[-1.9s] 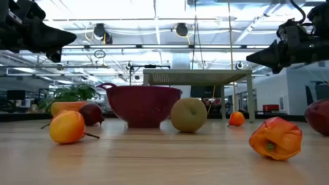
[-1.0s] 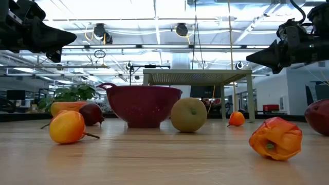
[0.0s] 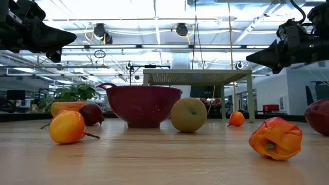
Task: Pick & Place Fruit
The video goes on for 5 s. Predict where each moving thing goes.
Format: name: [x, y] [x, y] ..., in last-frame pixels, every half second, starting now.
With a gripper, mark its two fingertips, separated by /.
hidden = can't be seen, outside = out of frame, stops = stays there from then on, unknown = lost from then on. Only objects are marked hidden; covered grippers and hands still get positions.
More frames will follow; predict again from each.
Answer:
robot's left gripper: [74, 37]/[74, 36] [74, 37]/[74, 36] [76, 38]/[76, 38] [79, 35]/[79, 35] [81, 5]/[80, 3] [107, 3]/[107, 2] [116, 37]/[116, 36] [122, 45]/[122, 44] [121, 47]/[122, 46] [128, 42]/[129, 41] [129, 73]/[130, 72]

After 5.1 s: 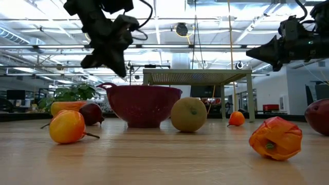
dark red colander: [143, 105] [143, 105] [143, 105] [143, 105] [143, 105] [144, 105] [145, 105] [143, 103] [144, 59] [151, 18] [160, 10]
robot's left gripper: [123, 78]/[124, 77] [121, 79]/[122, 78] [117, 82]/[126, 75] [112, 85]/[129, 74] [107, 104]/[124, 96] [113, 104]/[125, 98] [116, 104]/[121, 102] [118, 104]/[118, 104] [124, 67]/[124, 67] [138, 27]/[138, 27] [143, 18]/[143, 18]

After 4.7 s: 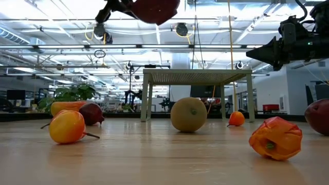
dark red colander: [154, 6] [163, 13] [172, 20] [174, 28] [174, 38] [175, 49] [175, 53] [174, 56] [174, 59] stops
robot's left gripper: [141, 17]/[141, 17] [149, 18]/[149, 18] [160, 29]/[160, 29] [158, 33]/[158, 33] [156, 41]/[156, 41] [158, 55]/[158, 55] [158, 58]/[158, 58] [158, 58]/[158, 58] [157, 60]/[157, 60] [155, 61]/[159, 59] [151, 57]/[155, 55]

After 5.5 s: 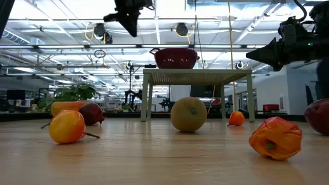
robot's left gripper: [134, 37]/[135, 37] [120, 27]/[120, 27] [119, 18]/[119, 18] [92, 39]/[92, 39] [70, 62]/[70, 62] [72, 78]/[72, 78] [69, 74]/[69, 74] [65, 76]/[65, 76] [66, 77]/[68, 76] [64, 77]/[72, 75] [64, 77]/[73, 75]

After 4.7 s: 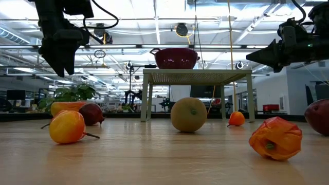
red-yellow mango: [72, 111] [72, 111] [72, 111] [72, 111] [72, 111] [71, 111] [71, 111] [71, 111] [75, 105] [82, 96] [91, 81]
robot's left gripper: [64, 78]/[72, 75] [63, 78]/[73, 75] [68, 77]/[78, 72] [73, 87]/[83, 88] [75, 97]/[83, 99] [66, 105]/[73, 109] [67, 113]/[73, 116] [70, 116]/[76, 118] [70, 116]/[73, 117] [71, 114]/[75, 115] [91, 86]/[95, 86]

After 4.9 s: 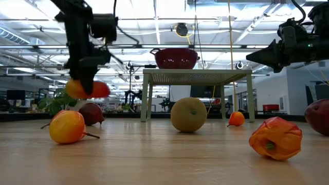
red-yellow mango: [87, 89] [104, 52] [126, 24] [144, 1] hidden hidden hidden [169, 14] [176, 23] [178, 37] [177, 45]
robot's left gripper: [86, 93]/[90, 94] [104, 55]/[109, 56] [121, 29]/[128, 27] [148, 7]/outside outside outside [167, 13]/[172, 3] [166, 21]/[173, 14] [178, 27]/[185, 23] [175, 42]/[183, 40] [174, 52]/[181, 50]

